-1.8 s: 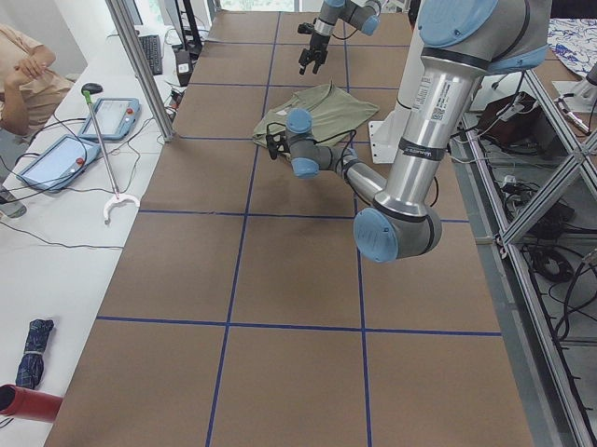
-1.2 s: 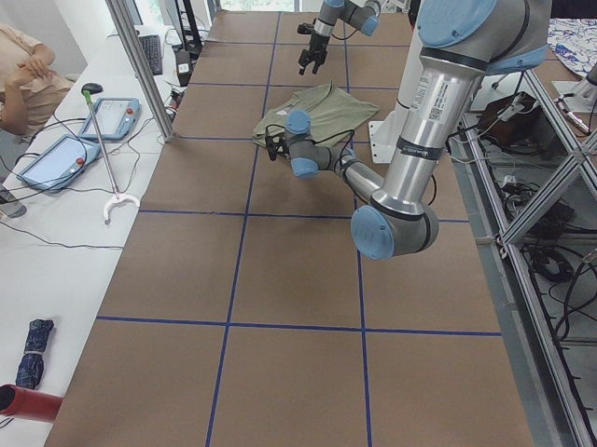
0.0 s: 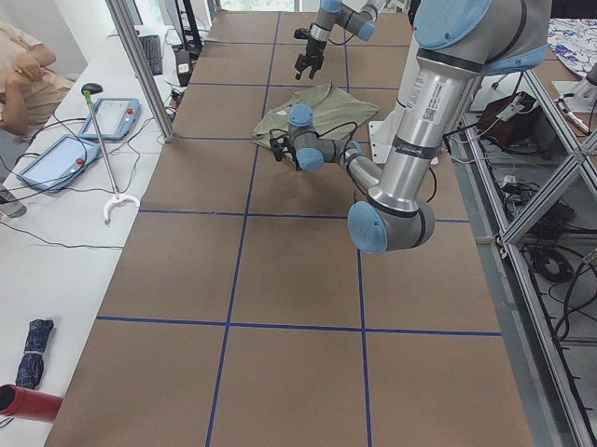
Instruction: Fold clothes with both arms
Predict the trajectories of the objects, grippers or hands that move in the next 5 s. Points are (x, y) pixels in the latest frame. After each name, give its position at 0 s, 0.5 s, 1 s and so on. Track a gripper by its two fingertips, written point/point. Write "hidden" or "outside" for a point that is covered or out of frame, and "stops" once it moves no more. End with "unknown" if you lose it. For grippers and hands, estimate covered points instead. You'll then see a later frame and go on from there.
olive green shirt: (317, 118) (317, 118) (313, 123) (308, 127) (286, 134) (276, 137) stops
robot's left gripper: (299, 170)/(295, 162) (301, 170)/(299, 163) (296, 164)/(296, 164) (255, 165)/(255, 165) (217, 156)/(217, 156) (210, 166)/(209, 164) (213, 162)/(213, 155) (221, 160)/(221, 151) stops
robot's right gripper: (297, 80)/(310, 79) (297, 81)/(309, 80) (297, 83)/(309, 81) (295, 83)/(307, 82) (295, 83)/(307, 82) (297, 85)/(309, 84) (307, 103)/(317, 97) (323, 115)/(327, 105) (328, 116)/(327, 113) stops

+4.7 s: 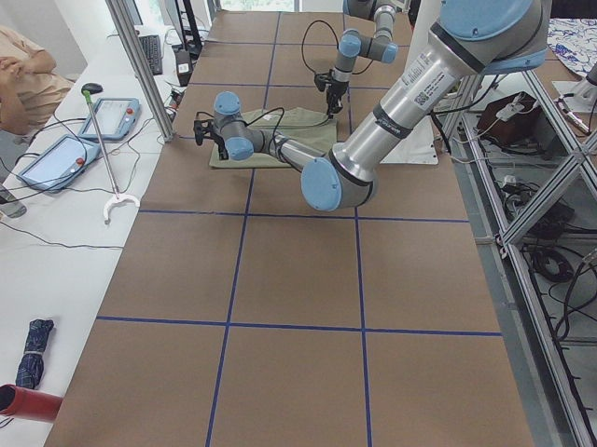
robot's left gripper: (222, 160)/(221, 152) (222, 160)/(221, 152) (221, 158)/(220, 149) (222, 153)/(221, 145) (223, 151)/(222, 143) (223, 152)/(222, 144) (223, 149)/(222, 140) (224, 147)/(223, 137) (226, 147)/(224, 137) stops
robot's right gripper: (330, 118)/(328, 116) (329, 117)/(329, 117) (326, 110)/(326, 110) (330, 110)/(330, 110) (331, 108)/(331, 108) (332, 110)/(331, 105) (315, 109)/(315, 104) (280, 110)/(280, 97) (257, 120)/(257, 107) (254, 123)/(254, 109) (253, 117)/(252, 103)

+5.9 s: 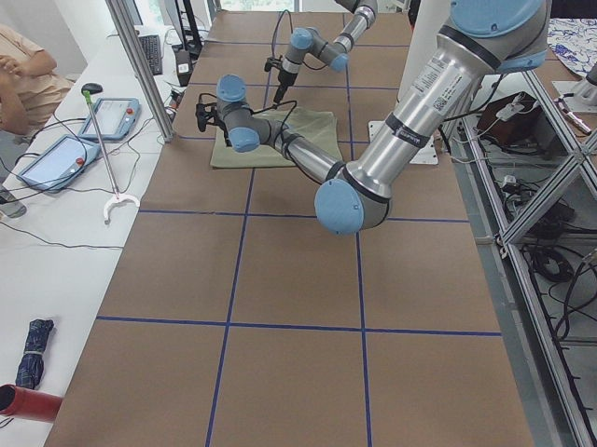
robot's left gripper: (228, 146)/(227, 135) (229, 148)/(227, 136) (229, 148)/(227, 136) (229, 147)/(227, 136) (229, 148)/(227, 136) (230, 149)/(229, 138) (274, 152)/(269, 141) (315, 157)/(309, 147) (337, 166)/(330, 156) (344, 166)/(336, 157) (346, 167)/(339, 158)
robot's right gripper: (285, 113)/(293, 105) (308, 119)/(318, 112) (317, 119)/(327, 112) (319, 119)/(328, 113) (322, 118)/(326, 115) (326, 116)/(326, 115) stops

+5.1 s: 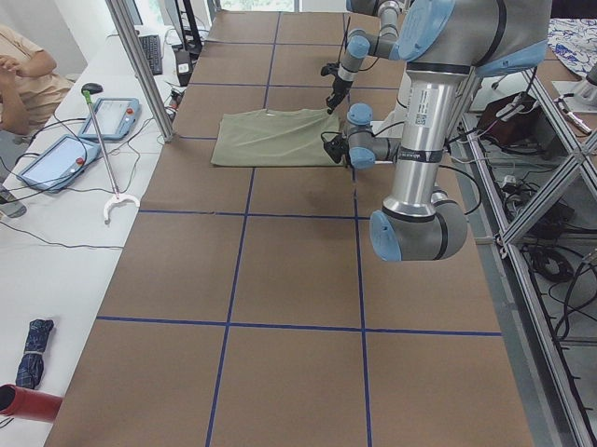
robot's left gripper: (346, 167)/(339, 158) (345, 166)/(339, 159) (341, 164)/(340, 161) (344, 151)/(343, 150) (354, 131)/(354, 131) (313, 116)/(313, 116) (269, 125)/(269, 124) (255, 136)/(254, 135) (243, 153)/(242, 150) (230, 163)/(228, 155) (227, 166)/(226, 158)
robot's right gripper: (329, 114)/(330, 113) (329, 113)/(330, 113) (329, 113)/(330, 113) (332, 113)/(332, 112) (341, 105)/(342, 104) (320, 90)/(321, 90) (286, 94)/(287, 94) (264, 104)/(265, 103) (250, 111)/(252, 110) (229, 90)/(237, 84) (228, 73)/(238, 68)

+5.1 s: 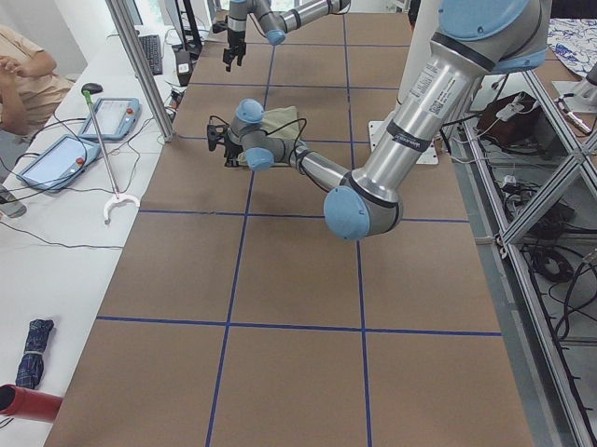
robot's left gripper: (227, 167)/(226, 158) (217, 187)/(219, 178) (193, 223)/(200, 210) (178, 267)/(196, 240) (186, 271)/(200, 241) (209, 272)/(223, 243) (221, 289)/(234, 258) (235, 304)/(246, 274) (234, 305)/(246, 274) (239, 315)/(250, 283) (237, 327)/(249, 296)
robot's right gripper: (229, 71)/(239, 66) (245, 52)/(251, 46) (256, 26)/(259, 18) (264, 12)/(265, 4) (265, 13)/(267, 5) (263, 14)/(264, 5) (265, 15)/(266, 7) (269, 21)/(269, 14) stops

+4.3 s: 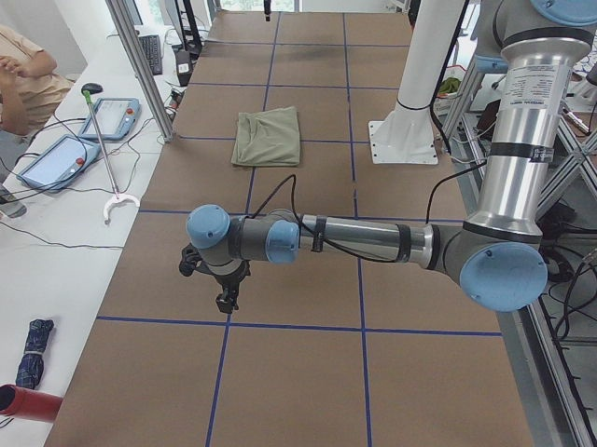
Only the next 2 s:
robot's left gripper: (236, 308)/(247, 277) (238, 322)/(250, 291) (237, 328)/(249, 297) (234, 326)/(250, 296) (233, 324)/(249, 294)

